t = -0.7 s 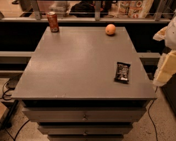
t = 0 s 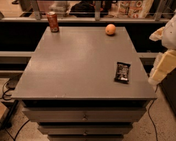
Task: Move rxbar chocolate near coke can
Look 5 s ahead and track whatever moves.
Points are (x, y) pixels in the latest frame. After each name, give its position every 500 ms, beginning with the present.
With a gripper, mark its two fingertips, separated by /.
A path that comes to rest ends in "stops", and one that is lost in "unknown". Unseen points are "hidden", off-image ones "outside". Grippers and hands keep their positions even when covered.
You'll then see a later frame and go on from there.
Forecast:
black rxbar chocolate bar: (122, 72) (122, 72) (122, 72) (122, 72) (122, 72) (121, 74) (119, 72) (122, 61) (122, 55) (111, 56) (95, 51)
robot gripper: (152, 82)/(150, 38) (143, 83)/(144, 44) (134, 83)/(137, 49) (126, 87)/(130, 55) (120, 90)/(125, 60) (116, 85)/(119, 65) (115, 79)/(115, 64) (118, 68)/(117, 51) (117, 62)/(116, 45) (106, 63)/(107, 47) (90, 57)/(92, 43)

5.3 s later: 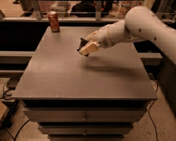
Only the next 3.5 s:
black rxbar chocolate bar: (85, 47) (74, 41) (66, 34) (65, 33) (64, 32) (65, 30) stops
robot gripper: (80, 52)/(84, 40) (70, 46)/(75, 35) (62, 37)/(67, 28) (61, 37)/(66, 27) (60, 36)/(66, 26) (60, 33)/(66, 24) stops

